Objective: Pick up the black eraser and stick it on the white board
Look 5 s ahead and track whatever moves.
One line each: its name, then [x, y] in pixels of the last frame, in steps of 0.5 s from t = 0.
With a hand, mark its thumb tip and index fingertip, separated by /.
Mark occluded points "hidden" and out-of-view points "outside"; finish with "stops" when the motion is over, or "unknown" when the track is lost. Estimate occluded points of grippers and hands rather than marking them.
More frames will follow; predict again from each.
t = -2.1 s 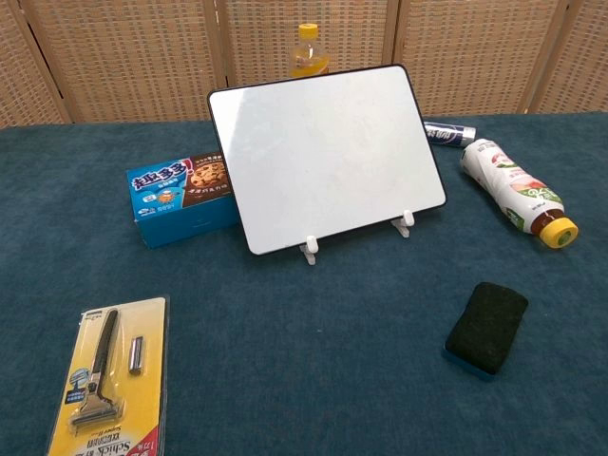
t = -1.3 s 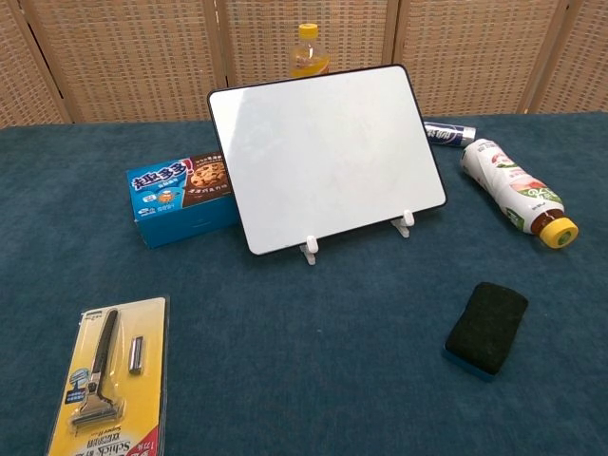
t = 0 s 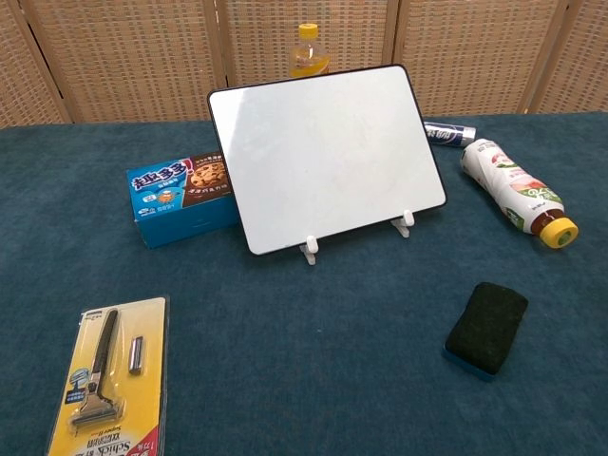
five-fingered robot hand: outside outside [598, 324]/[538, 254] [566, 327]/[493, 256] [528, 341]/[460, 276] [519, 343]/[452, 283] [512, 345]/[447, 289] [509, 346]/[448, 293] [508, 346]/[454, 298] [504, 344]/[463, 308] [508, 342]/[471, 305]

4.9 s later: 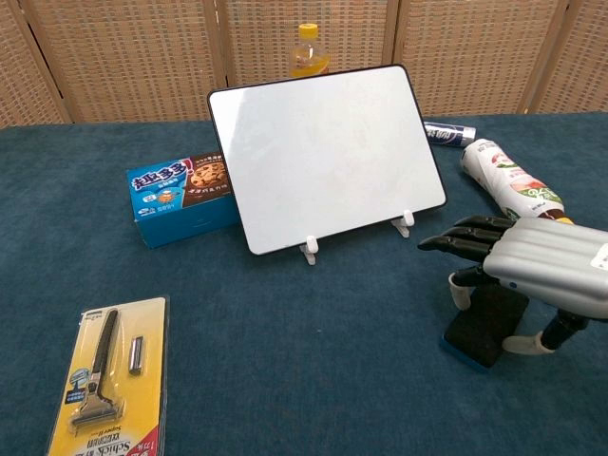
black eraser with blue base: [485, 324] [509, 302] [515, 270] [518, 211] [477, 185] [440, 174] [422, 161] [396, 154] [372, 156] [359, 161] [350, 165]
five-fingered robot hand: [504, 344]/[465, 307] [524, 323]/[497, 283] [529, 291]/[504, 250] [527, 232]/[514, 187] [482, 205]/[475, 162] [444, 193]/[439, 151] [423, 179]/[419, 140] [394, 170]/[392, 133] [371, 171]/[368, 135] [355, 175]/[353, 141] [342, 180]/[341, 145]

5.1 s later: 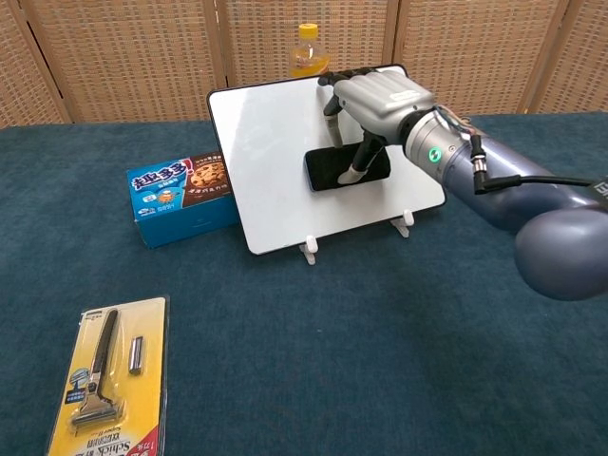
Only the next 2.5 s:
five-fingered robot hand: [339, 180]/[338, 146] [337, 177]/[335, 142] [344, 176]/[330, 126] [386, 162]/[358, 81] [516, 163]/[489, 48] outside

